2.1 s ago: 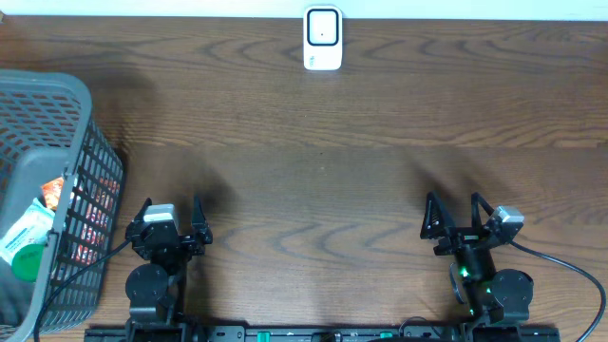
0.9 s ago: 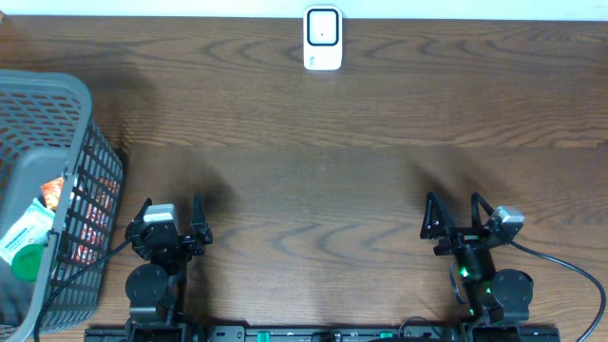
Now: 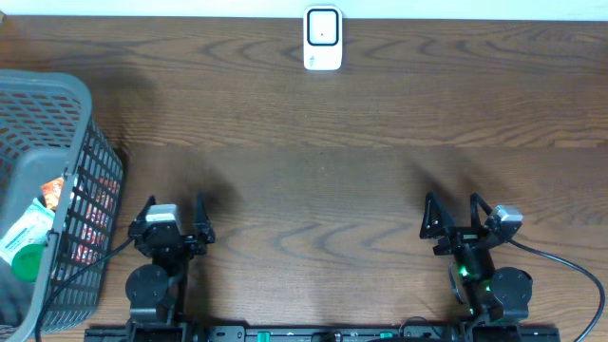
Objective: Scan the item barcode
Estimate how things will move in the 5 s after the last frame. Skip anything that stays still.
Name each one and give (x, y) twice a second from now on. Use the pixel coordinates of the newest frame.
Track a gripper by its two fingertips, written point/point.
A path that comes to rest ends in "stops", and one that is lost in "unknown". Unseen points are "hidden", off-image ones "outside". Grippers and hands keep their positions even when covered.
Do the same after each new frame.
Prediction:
robot's left gripper: (155, 197)/(198, 194) (189, 183)/(231, 195) (189, 130)/(234, 147) outside/(49, 116) outside (18, 273)/(25, 230) (22, 279)/(31, 235) (32, 280)/(43, 238) (34, 284)/(44, 240) (39, 285)/(49, 242) (41, 279)/(48, 248)

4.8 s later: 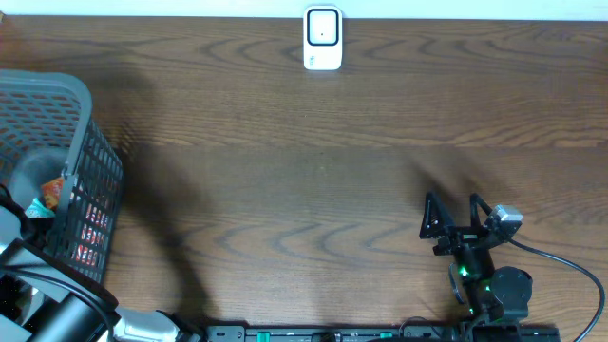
green-lidded jar: hidden hidden (145, 58) (251, 111) (316, 158) (327, 171) stops
robot's left gripper: (40, 279)/(47, 247) (23, 262)/(31, 230) outside (251, 111)/(281, 93) (310, 179)/(330, 160) (308, 153)/(345, 132) outside (16, 218)/(19, 168) (64, 202)/(60, 163) (74, 206)/(68, 171) (66, 196)/(66, 191)

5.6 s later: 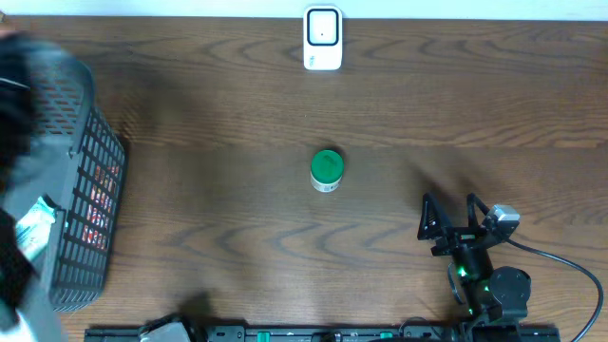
small orange tissue pack: (6, 36) hidden hidden (392, 164) stops
light teal wipes packet: (28, 234) (28, 234) (28, 234) (28, 234) (28, 234) hidden hidden hidden hidden hidden (240, 93)
robot's left gripper: (30, 52)/(29, 36) (361, 108)/(378, 102) (389, 147)/(402, 144) (373, 159)/(405, 154) (135, 14)/outside outside (48, 243)/(39, 200) (59, 245)/(50, 202) (46, 235)/(46, 233) outside (251, 118)/(252, 118)

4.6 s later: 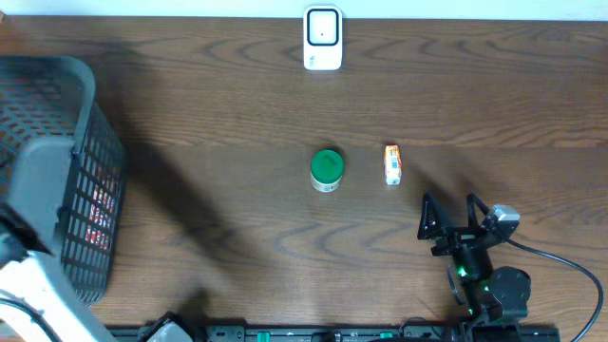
light teal wipes packet: hidden (236, 101) (220, 133) hidden (270, 169) stops
red candy bar: (101, 207) hidden (101, 207) (101, 207) hidden (101, 207) (101, 207) (101, 207) (100, 207) (88, 201) (35, 170)
robot's left gripper: outside (249, 142)/(251, 141) (242, 165)/(245, 165) (256, 186)/(293, 186) (27, 98)/(77, 58) outside (43, 202)/(73, 168) (59, 209)/(95, 185) (76, 222)/(109, 200) (84, 222)/(92, 217) (12, 172)/(14, 170)

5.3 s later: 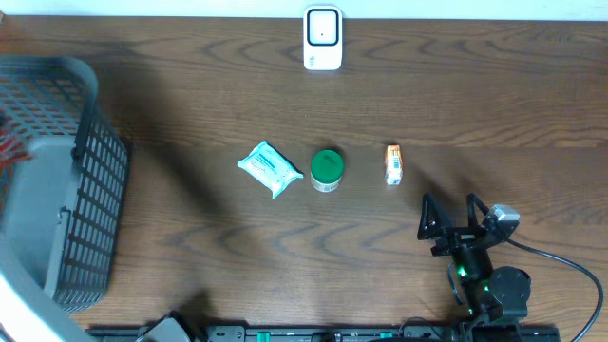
red candy bar: (4, 152) (214, 149) (336, 161) (367, 180) (374, 196) (377, 202) stops
robot's left gripper: outside (243, 124)/(245, 124) (358, 165)/(360, 165) (369, 185)/(389, 185) (310, 64)/(363, 70) outside outside outside outside outside outside
robot's right gripper: (427, 194)/(467, 194) (427, 194)/(467, 194) (427, 194)/(467, 194) (427, 194)/(467, 194) (427, 194)/(467, 194) (428, 194)/(467, 194) (392, 221)/(413, 214) (415, 224)/(423, 217) (411, 222)/(422, 224) (407, 215)/(429, 220) (402, 202)/(423, 209)

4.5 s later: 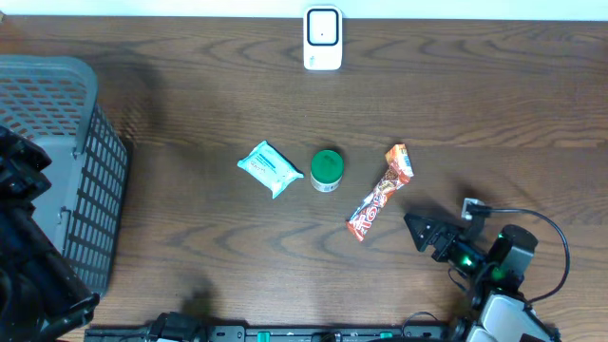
small orange tissue pack: (400, 162) (401, 161) (415, 161) stops
red candy bar: (377, 202) (376, 201) (376, 200) (374, 203) (391, 194) (417, 177) hidden hidden (380, 197) stops
robot's right gripper: (407, 215)/(429, 220) (402, 202)/(423, 209) (389, 186)/(410, 190) (383, 185)/(388, 186) (404, 162)/(404, 162) (472, 164)/(472, 164) (499, 151)/(499, 151) (406, 165)/(406, 165) (316, 216)/(354, 191) (375, 192)/(375, 192) (382, 211)/(382, 211)

